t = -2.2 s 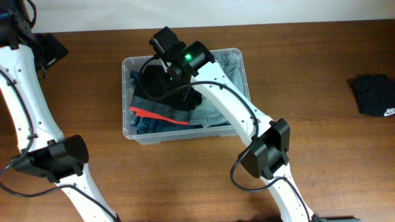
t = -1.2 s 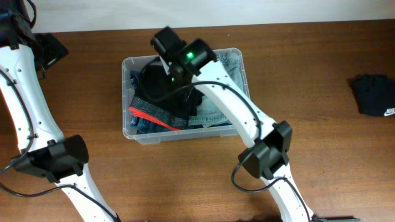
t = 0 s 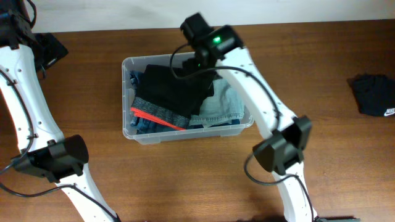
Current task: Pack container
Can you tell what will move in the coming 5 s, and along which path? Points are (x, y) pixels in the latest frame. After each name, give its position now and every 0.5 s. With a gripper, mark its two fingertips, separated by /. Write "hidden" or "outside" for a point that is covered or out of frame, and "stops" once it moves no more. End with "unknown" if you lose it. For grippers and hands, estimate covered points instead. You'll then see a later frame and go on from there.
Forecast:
right gripper: (188, 70)/(211, 65) (286, 41)/(301, 35) outside outside outside (295, 32)/(309, 32) (336, 28)/(352, 30) (317, 58)/(333, 57) outside outside outside

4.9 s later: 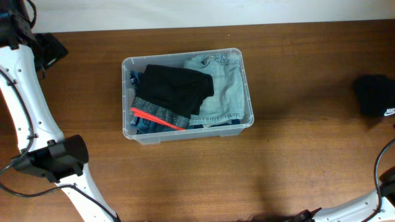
black garment with white logo: (376, 95) (376, 95) (376, 95) (376, 95) (376, 93) (376, 93) (377, 93) (377, 92) (373, 87) (331, 76) (241, 68)
right gripper: outside outside (385, 113)/(390, 111) (385, 110)/(390, 107) (386, 106)/(390, 104) (387, 105)/(390, 103) (387, 105)/(391, 103) (388, 104)/(391, 102) (384, 96)/(387, 93) (343, 80)/(346, 76) (254, 71)/(256, 66)

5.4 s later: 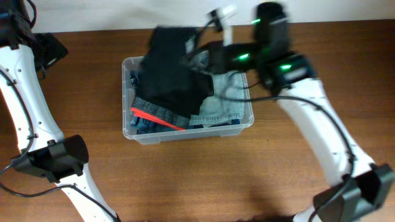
black garment with white logo: (169, 61) (150, 87) (152, 94) (156, 95) stops
right gripper: (183, 63)/(185, 58) (157, 83)/(157, 78) (159, 89)/(159, 83) (173, 84)/(172, 76) (167, 86)/(171, 77) (152, 97)/(158, 92) (146, 100)/(154, 95) (142, 101)/(149, 96) (137, 107)/(144, 102) (137, 107)/(144, 102) (138, 103)/(146, 98)

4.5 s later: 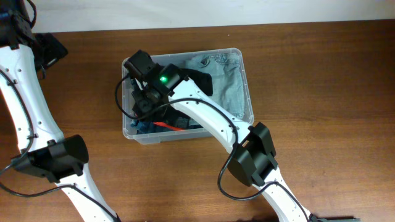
right gripper: (137, 107)/(144, 102) (138, 103)/(146, 98) (139, 99)/(147, 94) (151, 92)/(159, 87) (162, 85)/(170, 80) (163, 89)/(172, 84) (167, 85)/(175, 80) (164, 96)/(173, 91) (172, 100)/(179, 92) (218, 81)/(220, 64) (243, 78)/(251, 69)

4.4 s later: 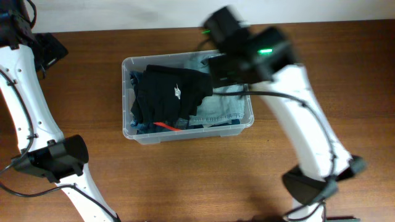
left gripper: (49, 60)/(63, 52) (49, 60)/(63, 52) (49, 60)/(63, 52) (49, 60)/(63, 52) (49, 60)/(63, 52) (49, 60)/(63, 52) (49, 60)/(63, 52) (49, 60)/(63, 52) (49, 60)/(63, 52) (51, 58)/(67, 49) (61, 50)/(94, 41)
right gripper: (214, 81)/(214, 63) (238, 79)/(245, 68) (262, 76)/(276, 73) (273, 88)/(296, 87) (276, 110)/(307, 107) (278, 128)/(315, 123) (274, 131)/(311, 125) (271, 134)/(307, 128) stops

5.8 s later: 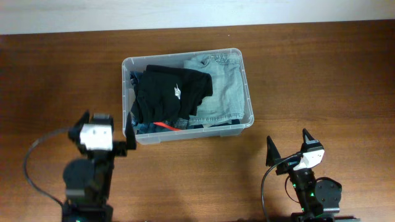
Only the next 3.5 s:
left gripper: (86, 111)/(130, 112) (85, 133)/(125, 129) (90, 140)/(128, 138) stops

